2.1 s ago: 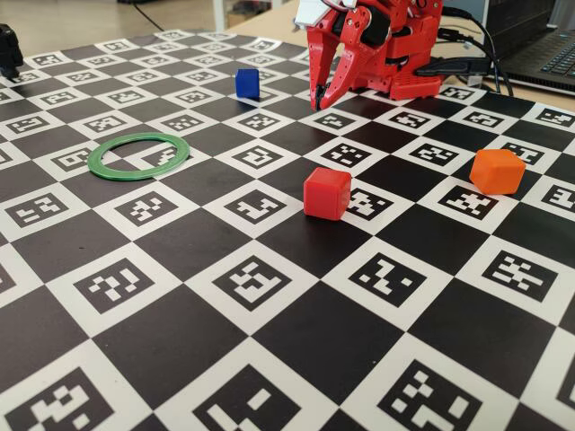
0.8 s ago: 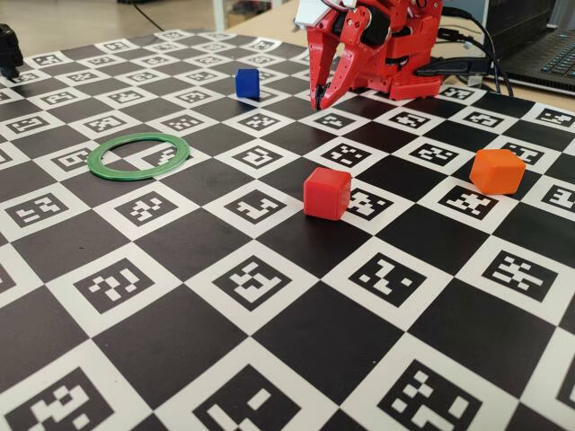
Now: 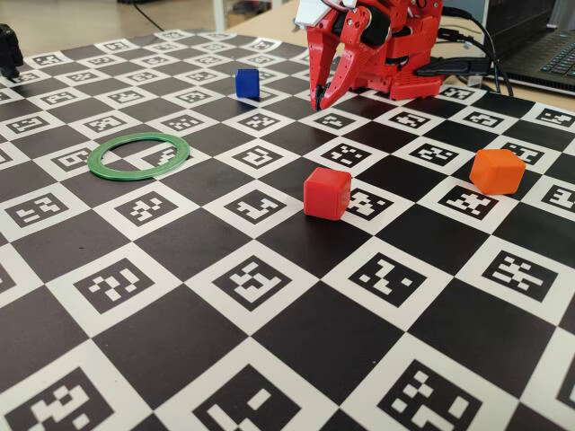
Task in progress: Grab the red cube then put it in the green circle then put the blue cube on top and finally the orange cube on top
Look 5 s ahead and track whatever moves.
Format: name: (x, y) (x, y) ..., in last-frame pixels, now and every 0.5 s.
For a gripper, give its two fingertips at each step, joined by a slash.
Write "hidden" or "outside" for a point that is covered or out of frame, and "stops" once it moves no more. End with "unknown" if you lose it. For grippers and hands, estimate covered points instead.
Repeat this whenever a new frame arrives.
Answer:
red robot gripper: (322, 109)/(315, 110) (322, 109)/(315, 110) (322, 109)/(315, 110) (323, 110)/(316, 111) (323, 110)/(317, 112) outside outside (386, 32)/(399, 36) (367, 138)/(386, 117) (345, 183)/(367, 151) (322, 227)/(349, 185)

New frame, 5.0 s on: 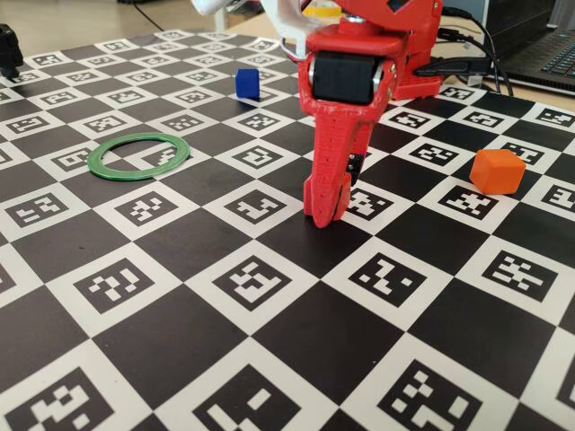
red cube: (327, 193) (327, 193) (327, 193) (331, 185) (323, 153) (266, 41) (188, 22) (142, 72) (134, 117) (130, 130) (140, 142)
red robot gripper: (322, 227)/(349, 185) (315, 231)/(341, 188) (314, 234)/(339, 192) (323, 219)/(340, 184) (320, 180)/(332, 152) (259, 65)/(277, 46) (168, 43)/(208, 32) (120, 94)/(164, 83) (115, 138)/(155, 125) (110, 151)/(151, 137) (121, 162)/(160, 148)

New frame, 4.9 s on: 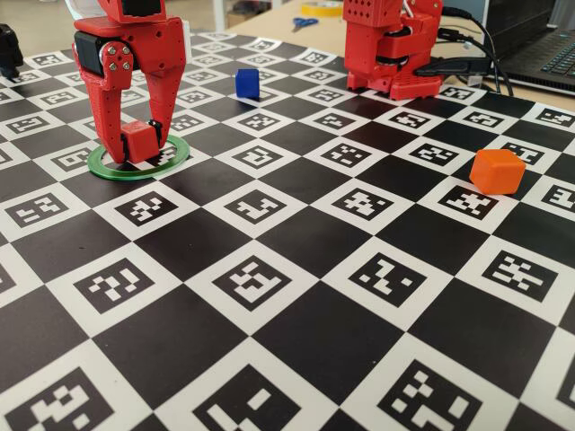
red robot gripper: (120, 163)/(160, 148) (122, 162)/(162, 147) (124, 161)/(163, 146) (122, 161)/(165, 144) (102, 162)/(171, 140) (65, 53)/(154, 57) outside outside (182, 27)/(249, 32) (200, 51)/(262, 55) (202, 67)/(263, 73)

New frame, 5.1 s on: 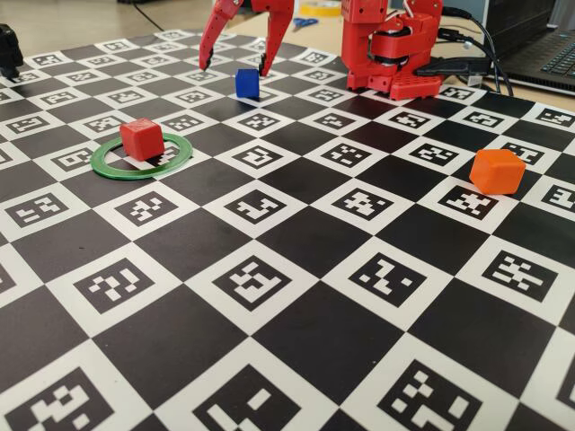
blue cube: (247, 84) (246, 84) (246, 84) (245, 76) (225, 42) (194, 31) (171, 32) (160, 51) (153, 84) (141, 92) (142, 104)
red robot gripper: (203, 70)/(263, 76) (214, 81)/(261, 83) (229, 88)/(262, 86) (228, 80)/(262, 78) (207, 49)/(243, 44) (171, 40)/(212, 33) (145, 43)/(189, 33) (134, 64)/(180, 50) (128, 95)/(172, 83) (115, 102)/(161, 92) (118, 116)/(161, 104)

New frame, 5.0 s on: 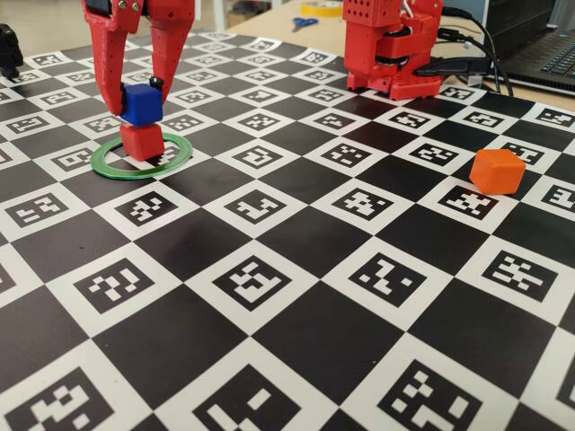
red robot gripper: (118, 116)/(161, 104) (118, 117)/(162, 106) (104, 90)/(169, 88) (90, 64)/(176, 70) (82, 48)/(180, 59) outside outside outside outside outside (536, 196)/(491, 157)

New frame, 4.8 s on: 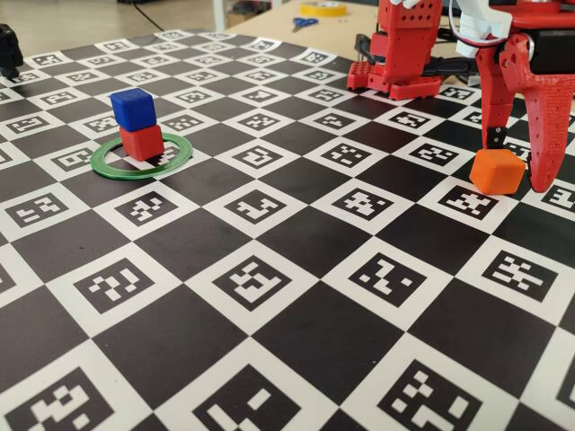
orange cube: (498, 171) (497, 172) (495, 171) (492, 162) (469, 128) (344, 48) (199, 4) (166, 25) (132, 47) (126, 59) (128, 70)
red robot gripper: (540, 192)/(493, 154) (530, 201)/(489, 163) (516, 199)/(487, 166) (506, 187)/(486, 158) (480, 153)/(465, 124) (339, 68)/(351, 48) (181, 17)/(216, 2) (144, 40)/(185, 29) (106, 63)/(154, 56) (101, 76)/(149, 70) (103, 86)/(151, 80)

